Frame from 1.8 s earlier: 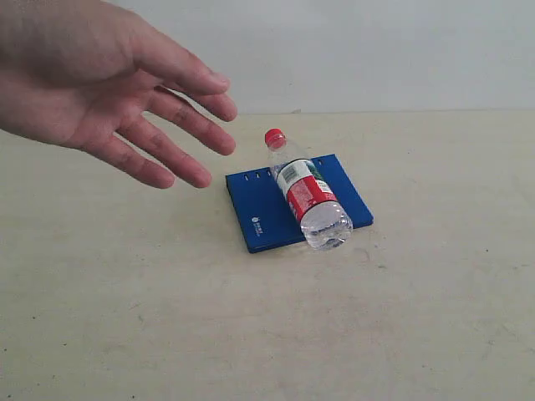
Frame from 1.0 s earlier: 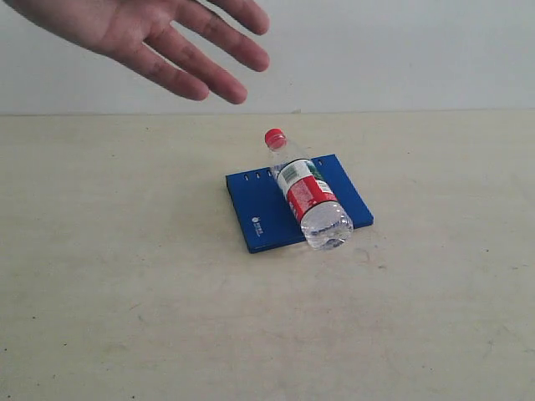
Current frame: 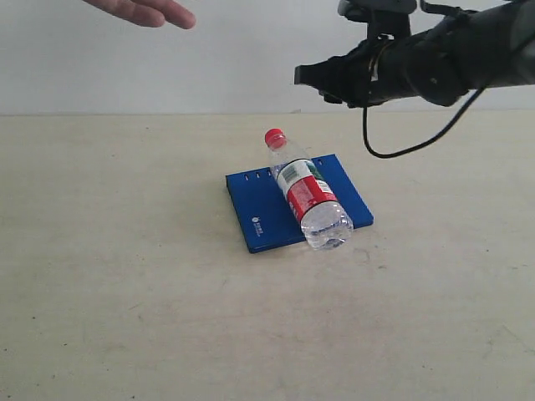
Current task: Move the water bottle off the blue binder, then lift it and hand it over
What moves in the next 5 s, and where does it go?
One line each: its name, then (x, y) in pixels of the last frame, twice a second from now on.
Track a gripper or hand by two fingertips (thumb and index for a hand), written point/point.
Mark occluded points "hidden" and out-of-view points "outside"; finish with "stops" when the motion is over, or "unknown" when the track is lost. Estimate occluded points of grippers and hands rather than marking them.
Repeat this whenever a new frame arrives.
clear water bottle with red cap: (306, 191) (302, 197) (298, 202) (293, 197) (338, 115) (455, 108) (468, 109) (478, 110) stops
human hand: (171, 0)/(192, 0) (171, 0)/(193, 5) (171, 0)/(195, 9) (174, 0)/(197, 15) outside (157, 0)/(176, 0) (158, 0)/(177, 7) (159, 0)/(177, 13) outside outside outside
robot's right gripper: (322, 89)/(345, 90) (280, 137)/(312, 128) (262, 158)/(295, 152) (258, 155)/(287, 152) (311, 56)/(338, 48) (442, 57)/(470, 49) (445, 64)/(479, 53) (354, 29)/(410, 5) (284, 226)/(286, 224) (310, 210)/(311, 208) (346, 223)/(348, 222)

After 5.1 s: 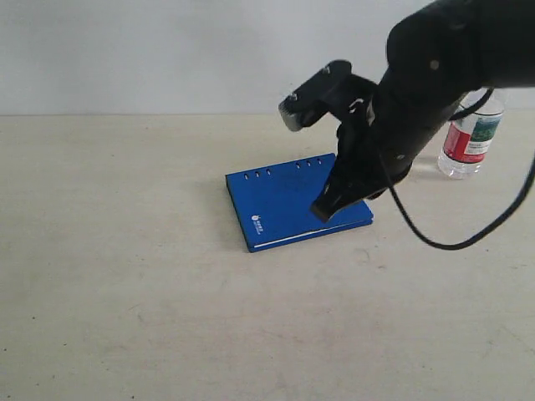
blue ring binder: (298, 201) (298, 201) (298, 201) (298, 201) (298, 201) (296, 201) (289, 198) (282, 196) (283, 187) stops
human hand: outside outside outside outside (159, 0)/(179, 6) outside outside (144, 0)/(160, 12) outside outside outside
robot's left gripper: outside outside (94, 222)/(97, 222) (194, 235)/(228, 222) (206, 188)/(239, 175) (200, 209)/(234, 201) (209, 213)/(241, 208) (214, 214)/(235, 210) (233, 220)/(235, 221) (228, 224)/(230, 226) (214, 239)/(215, 241)
robot's right gripper: (349, 188)/(350, 187) (302, 192)/(303, 191) (385, 177)/(387, 177) (364, 181)/(415, 172) (329, 188)/(373, 188) (336, 186)/(373, 197) (304, 163)/(317, 176) (317, 163)/(334, 172) (335, 144)/(349, 136) (355, 121)/(369, 100) (285, 166)/(293, 121)

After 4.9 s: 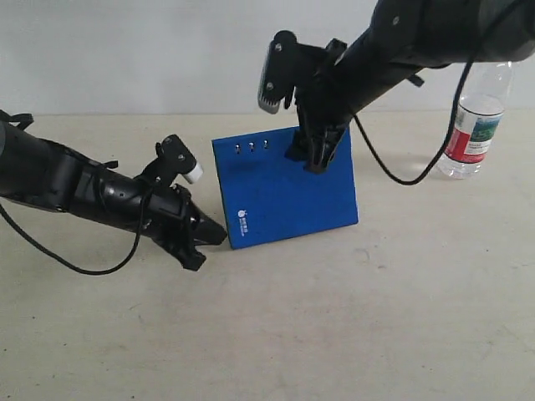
blue ring binder: (286, 185) (286, 189) (287, 193) (287, 193) (291, 193) (277, 198) (279, 206) (283, 211) (257, 238) (247, 244) (247, 236)
robot's left gripper: (222, 233)/(223, 235) (212, 230)/(214, 232) (214, 177)/(244, 172) (219, 192)/(247, 182) (224, 192)/(252, 181) (216, 185)/(240, 175) (210, 180)/(211, 179) (190, 179)/(206, 173) (201, 179)/(207, 191) (202, 179)/(207, 190) (233, 208)/(236, 219)
robot's right gripper: (291, 155)/(300, 109) (279, 157)/(300, 118) (370, 119)/(406, 128) (334, 162)/(352, 171) (326, 178)/(355, 193) (301, 184)/(319, 202) (305, 201)/(306, 201) (328, 232)/(329, 231) (319, 276)/(319, 276) (328, 269)/(329, 268) (324, 240)/(325, 238)

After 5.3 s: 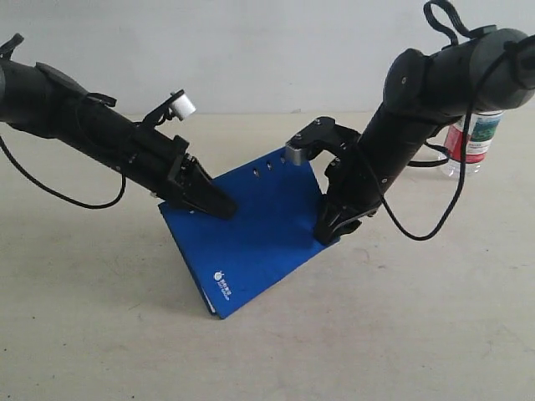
blue ring binder: (247, 228) (222, 143) (207, 67) (155, 120) (130, 118) (166, 67) (204, 37) (212, 39) (200, 58) (159, 76) (137, 89)
human hand: outside outside outside (138, 0)/(167, 24) (140, 26)/(165, 22) outside outside outside outside (130, 3)/(124, 24) (120, 17)/(120, 38)
robot's left gripper: (233, 207)/(235, 214) (202, 128)/(209, 135) (180, 47)/(193, 60) (141, 192)/(159, 202) (90, 122)/(112, 125) (83, 115)/(132, 126) (3, 128)/(8, 129) outside outside outside outside
robot's right gripper: (321, 240)/(334, 224) (352, 154)/(362, 142) outside outside outside outside outside outside outside outside outside

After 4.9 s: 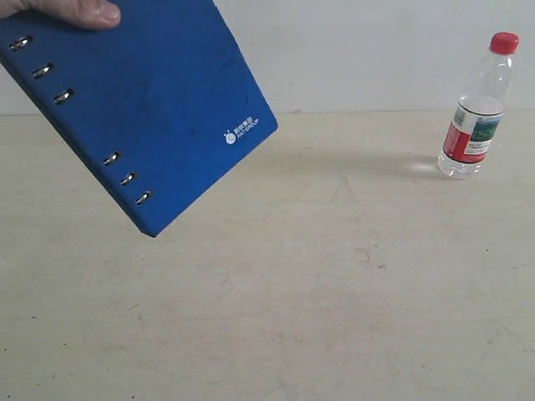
blue ring binder: (135, 89) (148, 93) (161, 96) (169, 94) (178, 93) (176, 91) (167, 93) (164, 94) (167, 94) (169, 95) (163, 94)
human hand: (117, 16)/(117, 38) (134, 20)/(130, 40) (150, 24)/(142, 42) (160, 24)/(151, 43) (170, 25)/(160, 43) (170, 27)/(159, 45) (161, 32)/(151, 49) (159, 36)/(148, 51) (161, 36)/(150, 52) (163, 37)/(152, 53) (158, 39)/(148, 54)

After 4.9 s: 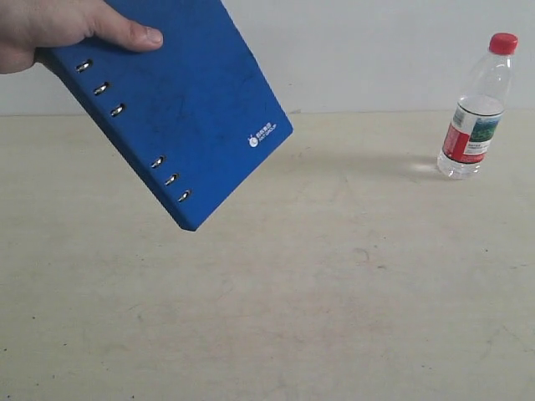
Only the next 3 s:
blue ring binder: (165, 94) (153, 94) (140, 94) (118, 99) (102, 111) (100, 96) (103, 128)
human hand: (160, 39)/(150, 54) (144, 36)/(134, 52) (128, 32)/(118, 49) (101, 39)/(93, 57) (85, 53)/(77, 71) (81, 35)/(74, 55) (65, 66)/(64, 90)

